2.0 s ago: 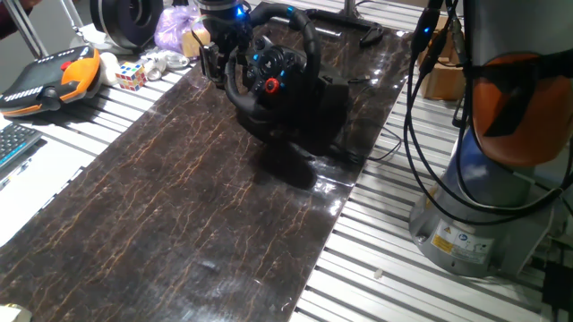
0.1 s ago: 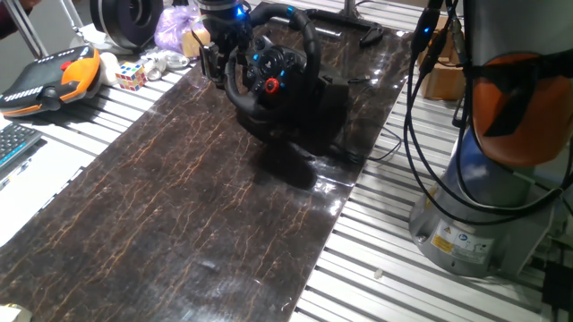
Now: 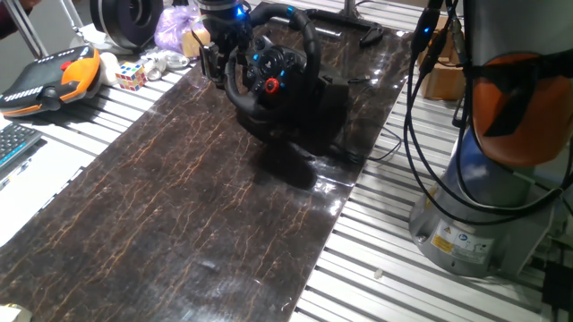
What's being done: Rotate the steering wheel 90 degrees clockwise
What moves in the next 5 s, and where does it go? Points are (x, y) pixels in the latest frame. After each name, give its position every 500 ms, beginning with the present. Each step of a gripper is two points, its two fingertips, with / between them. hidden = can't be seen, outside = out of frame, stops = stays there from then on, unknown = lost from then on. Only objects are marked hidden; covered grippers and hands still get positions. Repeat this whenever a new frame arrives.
gripper: (221, 87)/(243, 65) (221, 87)/(243, 65) (221, 87)/(243, 65) (224, 87)/(241, 70) (230, 83)/(237, 78) (232, 82)/(232, 82) (232, 81)/(232, 81) (231, 80)/(231, 80) (231, 75)/(231, 75) stops

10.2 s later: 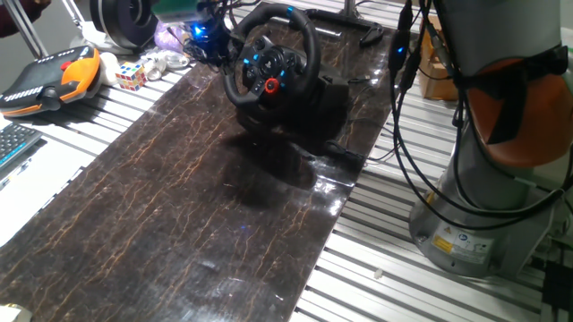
gripper: (227, 72)/(227, 72) (227, 72)/(227, 72) (226, 74)/(226, 74) (226, 75)/(226, 75) (223, 79)/(223, 79) (223, 82)/(223, 82) (224, 84)/(224, 84) (224, 83)/(224, 83) (223, 83)/(223, 83) (223, 85)/(223, 85) (220, 91)/(221, 90)

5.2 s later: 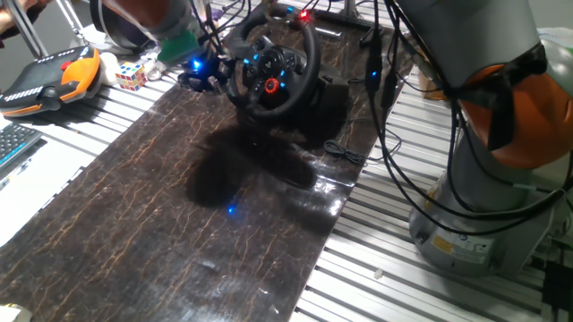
gripper: (218, 92)/(223, 90) (211, 95)/(230, 88) (208, 97)/(239, 84) (214, 98)/(241, 86) (220, 97)/(239, 89) (222, 99)/(239, 90) (226, 97)/(236, 92) (227, 96)/(237, 91) (226, 93)/(237, 90) (225, 90)/(235, 87) (223, 84)/(231, 81)

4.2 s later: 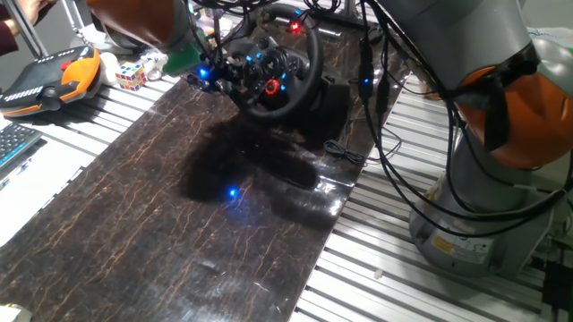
gripper: (226, 92)/(236, 88) (224, 89)/(234, 86) (222, 82)/(230, 80) (223, 78)/(231, 76) (224, 75)/(232, 74) (224, 74)/(232, 73) (224, 74)/(231, 73) (218, 75)/(229, 74) (218, 72)/(235, 71) (225, 71)/(235, 71) (228, 70)/(237, 70)

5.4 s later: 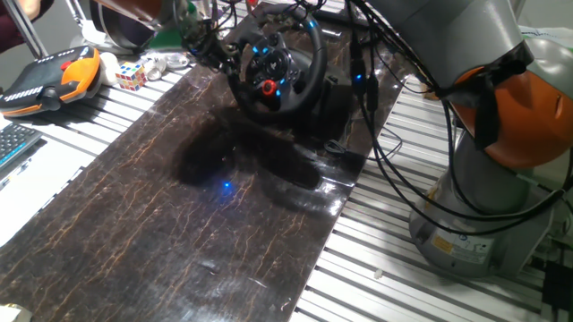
gripper: (226, 70)/(235, 70) (221, 73)/(221, 73) (222, 72)/(223, 72) (217, 72)/(229, 72) (220, 72)/(230, 73) (224, 70)/(232, 71) (226, 68)/(234, 69) (228, 67)/(236, 68) (226, 71)/(233, 71) (217, 80)/(234, 77) (224, 90)/(241, 86)

